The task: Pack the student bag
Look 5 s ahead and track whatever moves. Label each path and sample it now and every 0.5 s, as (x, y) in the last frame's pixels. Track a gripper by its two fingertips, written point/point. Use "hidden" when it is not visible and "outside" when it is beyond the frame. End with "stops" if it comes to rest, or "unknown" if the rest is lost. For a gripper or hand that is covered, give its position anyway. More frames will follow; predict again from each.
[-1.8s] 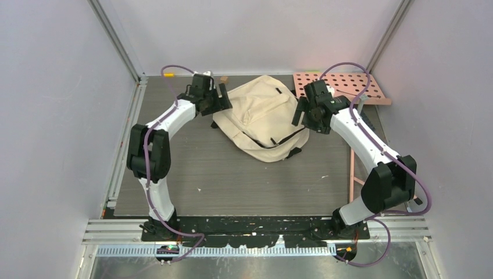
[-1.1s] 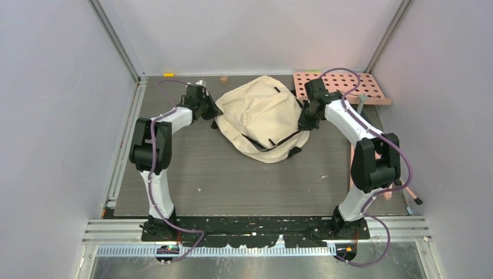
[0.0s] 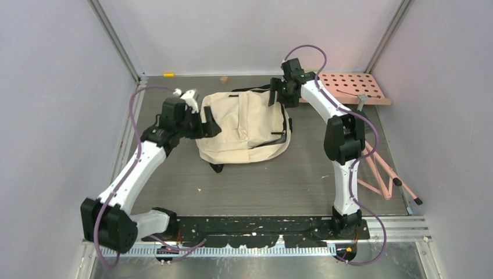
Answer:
robot's left gripper: (205, 131)/(221, 130) (255, 117)/(268, 123) (266, 129)/(275, 135) (274, 130)/(281, 135) (281, 135)/(281, 135) (288, 124)/(288, 124) (276, 136)/(277, 137) (266, 149)/(267, 149) (273, 142)/(278, 144) (277, 131)/(284, 133) (280, 130)/(285, 132)
robot's right gripper: (270, 105)/(285, 107) (276, 118)/(292, 120) (286, 124)/(286, 124) (287, 123)/(287, 123) (289, 122)/(289, 122) (290, 117)/(290, 117) (289, 120)/(289, 120) (288, 118)/(288, 118) (287, 112)/(295, 117) stops

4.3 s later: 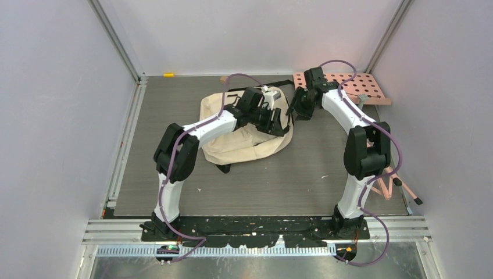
robot's left gripper: (277, 132)/(284, 134) (278, 130)/(285, 132) (281, 132)/(287, 133) (285, 135)/(288, 135) (283, 138)/(288, 140) (276, 132)/(285, 134) (251, 124)/(263, 129) (256, 126)/(265, 138) (255, 126)/(262, 139) (254, 128)/(255, 129) (260, 142)/(260, 142)
robot's right gripper: (287, 114)/(296, 119) (288, 114)/(296, 118) (288, 115)/(297, 119) (289, 116)/(297, 120) (289, 116)/(297, 120) (288, 123)/(299, 127) (277, 126)/(292, 128) (286, 130)/(301, 133) (286, 127)/(301, 132) (287, 128)/(296, 132) (287, 124)/(287, 124)

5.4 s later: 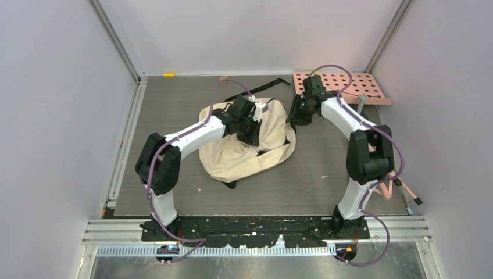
robot's left gripper: (258, 144)/(258, 145) (257, 143)/(258, 143) (257, 142)/(257, 142) (256, 142)/(257, 142) (256, 142)/(256, 142) (256, 142)/(257, 142) (256, 143)/(257, 142) (253, 136)/(263, 136) (269, 111)/(283, 108) (270, 113)/(286, 110) (253, 97)/(270, 104)
robot's right gripper: (287, 122)/(293, 124) (283, 139)/(287, 141) (285, 140)/(288, 141) (287, 142)/(289, 143) (286, 142)/(288, 143) (283, 144)/(287, 146) (285, 148)/(285, 148) (292, 141)/(292, 141) stops

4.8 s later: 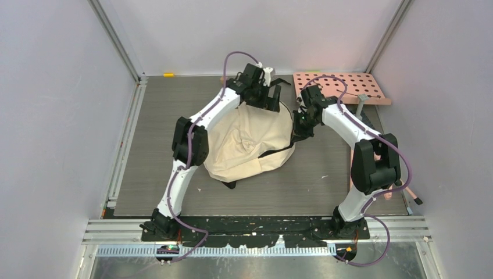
cream backpack: (246, 139) (246, 138) (246, 138) (227, 153) (220, 166) (216, 171) (216, 171) (216, 171) (217, 167) (217, 162) (215, 158)
robot's left gripper: (261, 106)/(279, 110) (241, 93)/(256, 103) (247, 104)/(248, 104) (211, 122)/(212, 122) (193, 138)/(194, 138) (182, 137)/(198, 132) (215, 104)/(229, 109) (230, 123)/(240, 130) (231, 127)/(231, 128) (217, 113)/(218, 113) (209, 108)/(213, 106)
robot's right gripper: (291, 141)/(291, 141) (291, 140)/(291, 140) (291, 136)/(291, 136) (278, 126)/(278, 126) (270, 137)/(270, 137) (269, 148)/(269, 148) (268, 145)/(268, 145) (268, 144)/(268, 144) (268, 142)/(268, 142) (259, 136)/(259, 136) (254, 138)/(254, 138)

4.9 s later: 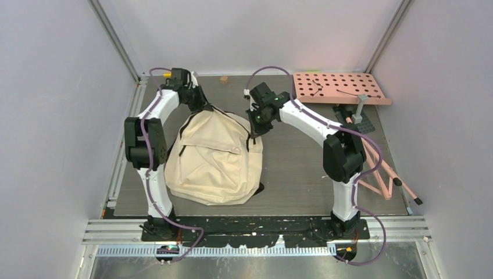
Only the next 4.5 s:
cream backpack: (215, 158) (215, 156) (217, 158) (218, 158) (218, 157) (221, 151) (221, 146) stops
robot's left gripper: (210, 109)/(211, 109) (213, 99)/(225, 99) (240, 113)/(250, 124) (240, 116)/(247, 123) (242, 119)/(242, 119) (233, 106)/(234, 106) (227, 101)/(227, 101) (207, 94)/(226, 92) (169, 103)/(193, 96) (154, 136)/(178, 127)
robot's right gripper: (254, 137)/(254, 137) (258, 139)/(258, 139) (265, 136)/(265, 136) (265, 136)/(265, 136) (264, 135)/(264, 135) (258, 129)/(258, 129) (256, 131)/(256, 131) (253, 132)/(269, 129) (317, 103)/(336, 108) (333, 115)/(352, 122)

